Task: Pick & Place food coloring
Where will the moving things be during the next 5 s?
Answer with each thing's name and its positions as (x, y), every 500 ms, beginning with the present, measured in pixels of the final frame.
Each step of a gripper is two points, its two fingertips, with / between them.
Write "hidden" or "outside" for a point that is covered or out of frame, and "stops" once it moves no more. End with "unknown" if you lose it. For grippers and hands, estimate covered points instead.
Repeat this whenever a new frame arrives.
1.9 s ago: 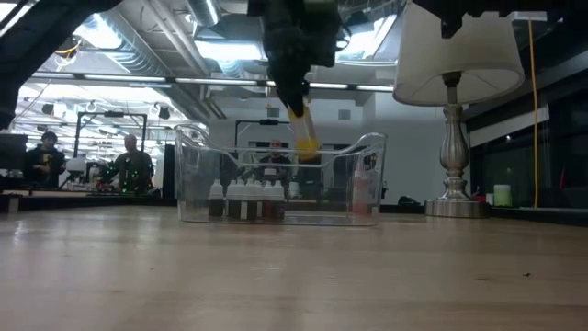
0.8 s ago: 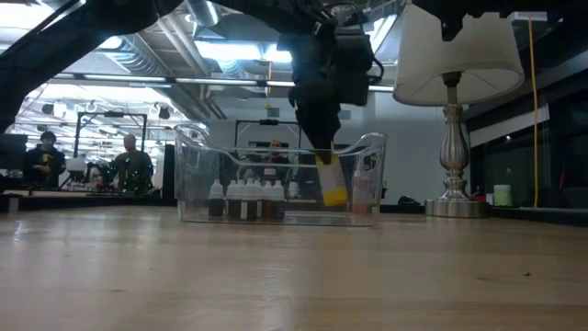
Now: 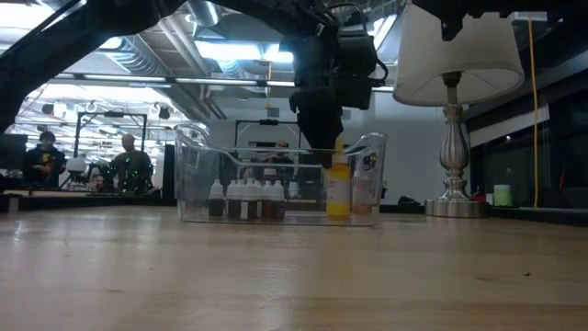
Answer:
robot's left gripper: (330, 170)/(326, 167) (317, 123)/(313, 121) (237, 15)/outside outside outside outside outside outside outside outside (84, 40)/(60, 16)
robot's right gripper: outside outside/(411, 6) outside/(411, 9) outside/(411, 9) outside/(411, 10) (419, 5)/(412, 19) (420, 12)/(414, 26) stops

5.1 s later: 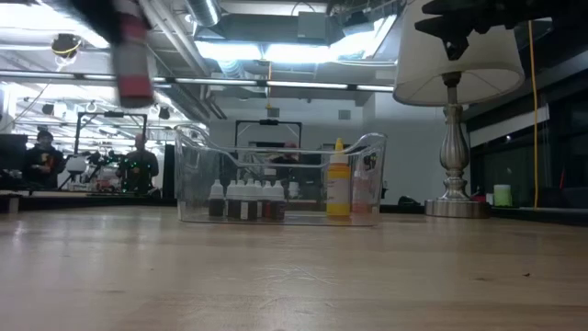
pink food coloring bottle: (130, 49) (242, 79) (346, 109) (343, 149) (343, 162) (345, 172) (348, 181) stops
robot's left gripper: (125, 59)/(109, 43) (258, 71)/(258, 61) (341, 109)/(343, 103) (332, 159)/(333, 157) (340, 163)/(342, 162) (336, 180)/(340, 180) (336, 186)/(340, 186) (338, 124)/(341, 120) (336, 7)/outside outside outside
robot's right gripper: (420, 11)/(414, 26) (418, 15)/(412, 30) (417, 17)/(412, 30) (417, 17)/(412, 30) (417, 17)/(412, 30) (417, 17)/(412, 30) (417, 17)/(412, 30) (417, 17)/(412, 30) (416, 18)/(411, 32) (423, 12)/(416, 32) outside/(419, 22)

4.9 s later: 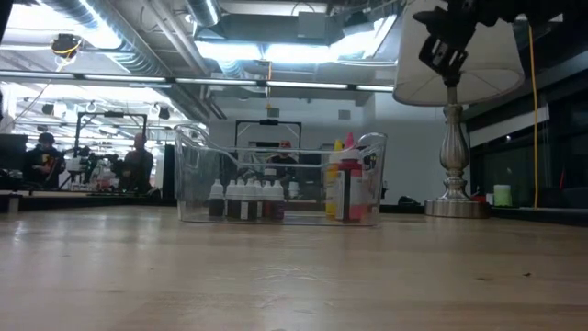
robot's right gripper: outside/(414, 21) outside/(467, 19) outside outside outside outside outside outside outside outside (411, 47)/(402, 62)

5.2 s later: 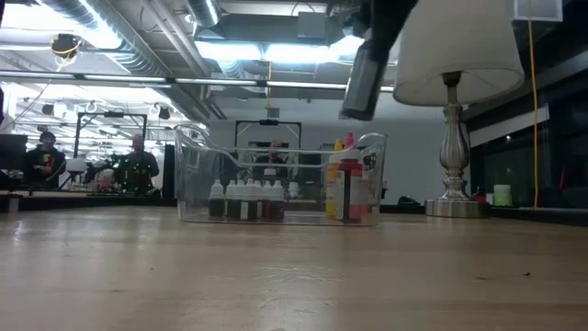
blue food coloring bottle: (367, 70) (352, 93) (353, 119) (356, 149) (355, 163) (356, 179) stops
robot's left gripper: outside outside outside outside outside outside outside outside (231, 10)/(236, 13) (263, 66)/(270, 65) (265, 133)/(268, 131)
robot's right gripper: (380, 61)/(374, 73) (359, 87)/(355, 96) (360, 112)/(355, 120) (362, 144)/(357, 149) (362, 158)/(355, 162) (366, 157)/(356, 162) (344, 83)/(341, 92) (379, 27)/(380, 36) (401, 0)/(396, 15) outside/(409, 2) (408, 4)/(407, 16)

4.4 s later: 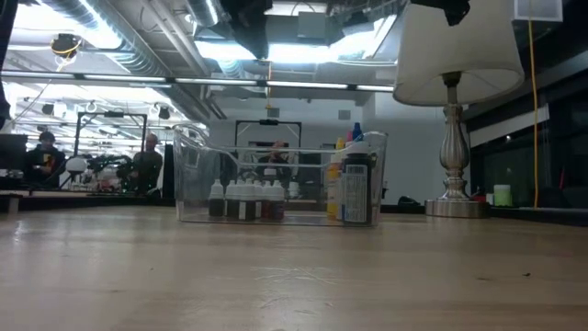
robot's left gripper: (259, 58)/(265, 57) (265, 120)/(270, 117) (269, 165)/(271, 164) (272, 178)/(274, 177) (273, 179)/(275, 179) (270, 190)/(272, 190) (270, 189)/(272, 188) (273, 180)/(275, 180) (272, 181)/(274, 181) (272, 184)/(274, 184) (271, 187)/(273, 187)
robot's right gripper: outside/(409, 0) outside/(407, 12) (407, 12)/(407, 23) (407, 13)/(408, 24) (407, 13)/(407, 24) (407, 13)/(408, 24) (407, 13)/(408, 25) (410, 20)/(410, 31) stops

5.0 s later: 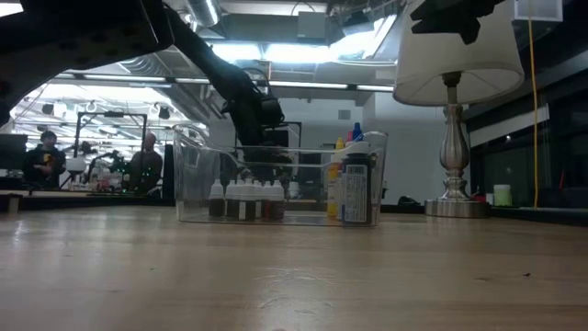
purple food coloring bottle: (270, 188) (270, 188) (270, 188) (277, 166) (287, 131) (298, 95) (311, 119) (312, 165) (311, 176) (309, 181) (309, 181)
robot's left gripper: (271, 187)/(273, 187) (271, 187)/(273, 187) (270, 187)/(273, 187) (272, 183)/(274, 182) (284, 160)/(286, 158) (301, 102)/(299, 96) (317, 111)/(313, 104) (317, 165)/(314, 163) (312, 181)/(310, 181) (321, 156)/(317, 154) (329, 85)/(329, 81)

